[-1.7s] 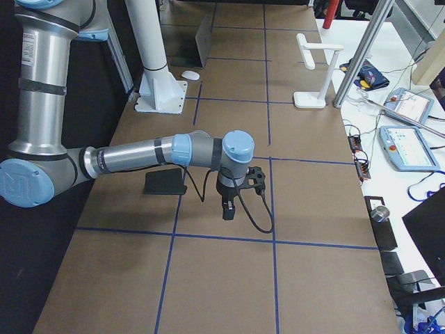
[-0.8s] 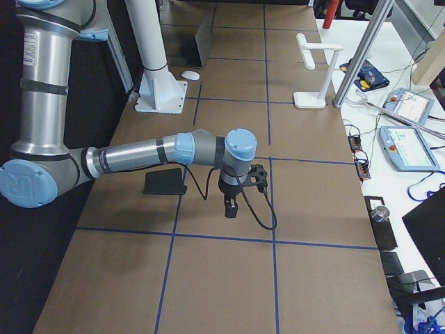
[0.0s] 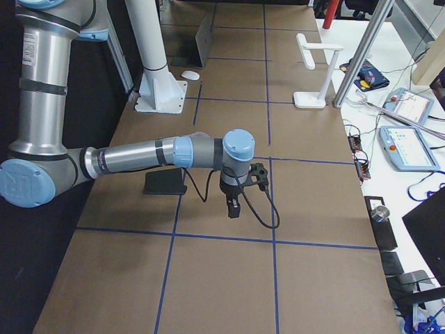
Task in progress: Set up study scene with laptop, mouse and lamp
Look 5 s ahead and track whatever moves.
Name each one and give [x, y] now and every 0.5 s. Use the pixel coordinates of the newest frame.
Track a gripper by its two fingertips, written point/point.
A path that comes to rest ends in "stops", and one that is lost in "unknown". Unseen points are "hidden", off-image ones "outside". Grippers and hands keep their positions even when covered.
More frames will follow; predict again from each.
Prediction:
open grey laptop: [195, 47] [195, 47] [195, 47] [195, 47] [195, 47] [195, 47] [195, 47] [195, 47] [195, 47] [195, 47] [206, 45]
robot's left gripper: outside outside/[235, 2] [222, 2]/[226, 7] [210, 11]/[218, 16] [203, 11]/[213, 16] [201, 12]/[212, 18] [196, 18]/[207, 24] [196, 21]/[208, 27] [196, 25]/[208, 30] [198, 28]/[208, 32] [209, 28]/[210, 28]

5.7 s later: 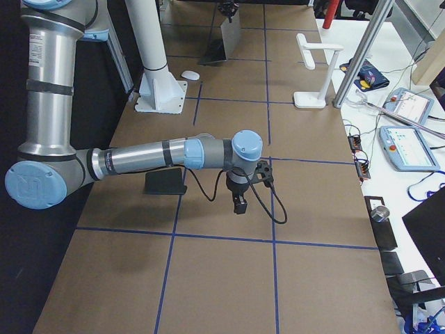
open grey laptop: [222, 42] [231, 57] [239, 72] [247, 86] [248, 89] [249, 92] [251, 93] [254, 92] [257, 92] stops
robot's left gripper: [228, 22]/[229, 22] [246, 35]/[247, 35] [259, 47]/[260, 47] [262, 62]/[263, 61] [262, 70]/[263, 70] [264, 71]/[265, 71] [265, 71]/[266, 71] [268, 69]/[269, 69] [272, 69]/[272, 68] [271, 68]/[277, 67] [263, 66]/[279, 63]

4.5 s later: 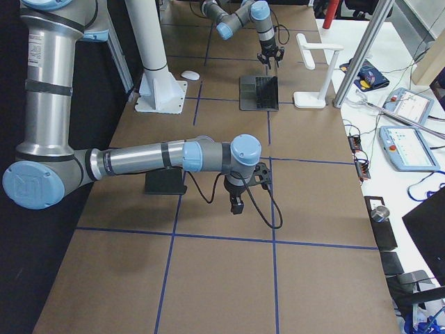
black mouse pad: [165, 182] [165, 182] [165, 182] [165, 182] [165, 182] [165, 182] [165, 182] [165, 181] [174, 170] [195, 151] [225, 132]
robot's left gripper: [271, 68]/[277, 67] [263, 65]/[279, 63] [254, 58]/[270, 57] [245, 53]/[260, 52] [236, 53]/[250, 54] [226, 53]/[238, 56] [220, 54]/[231, 57] [219, 52]/[230, 54] stops
robot's right gripper: [229, 188]/[234, 210] [230, 185]/[234, 207] [231, 170]/[232, 192] [226, 159]/[223, 179] [211, 164]/[204, 182] [195, 174]/[188, 191] [185, 181]/[179, 197] [182, 186]/[179, 194] [188, 176]/[188, 176] [212, 151]/[212, 151] [246, 133]/[246, 133]

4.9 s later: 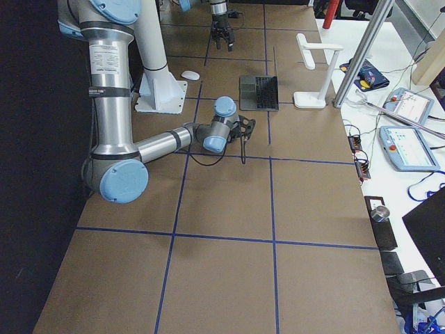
black mouse pad: [221, 133] [235, 131] [249, 130] [263, 128] stops
robot's left gripper: [219, 50]/[230, 52] [219, 49]/[230, 51] [219, 49]/[229, 51] [216, 48]/[221, 53] [207, 49]/[207, 56] [196, 56]/[192, 64] [193, 61]/[188, 69] [193, 66]/[187, 74] [193, 69]/[186, 77] stops
robot's right gripper: [236, 136]/[236, 137] [266, 128]/[266, 128] [275, 127]/[275, 128] [274, 121]/[269, 133] [273, 119]/[266, 135] [271, 119]/[263, 135] [269, 117]/[261, 133] [271, 118]/[263, 135] stops

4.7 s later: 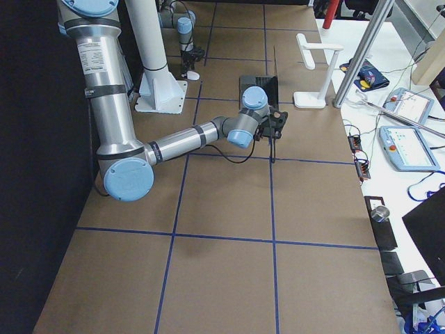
white computer mouse: [191, 75] [192, 74] [193, 73] [196, 73] [204, 78] [212, 83] [226, 95] [241, 107] [254, 117] [264, 120] [267, 120]
robot's left gripper: [192, 70]/[186, 78] [192, 73]/[186, 81] [193, 74]/[189, 79] [197, 70]/[193, 75] [204, 71]/[200, 76] [214, 83]/[211, 88] [228, 98]/[226, 104] [244, 110]/[244, 117] [256, 119]/[256, 125] [264, 120]/[265, 126] [269, 119]/[270, 125]
robot's right gripper: [269, 119]/[261, 137] [269, 120]/[261, 137] [269, 120]/[261, 137] [269, 120]/[261, 137] [268, 125]/[261, 144] [267, 135]/[260, 154] [265, 139]/[258, 159] [264, 143]/[257, 163] [264, 146]/[257, 166] stops

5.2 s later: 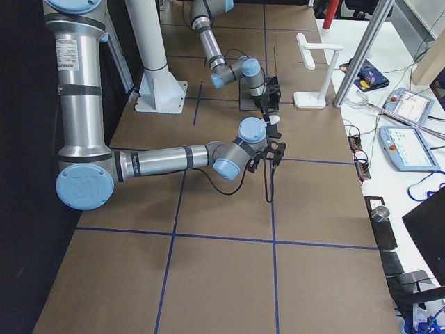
robot's left gripper: [268, 120]/[269, 126] [266, 121]/[267, 127] [264, 122]/[265, 129] [263, 120]/[264, 129] [264, 117]/[265, 126] [256, 105]/[257, 114] [251, 85]/[249, 92] [253, 59]/[250, 64] [264, 33]/[259, 38] [270, 5]/[265, 11] outside
robot's right gripper: [264, 148]/[256, 167] [263, 148]/[256, 167] [263, 149]/[255, 168] [263, 149]/[255, 168] [263, 149]/[255, 168] [266, 152]/[258, 171] [261, 163]/[255, 185] [249, 183]/[249, 206] [245, 198]/[251, 221] [242, 193]/[247, 217] [240, 193]/[245, 217]

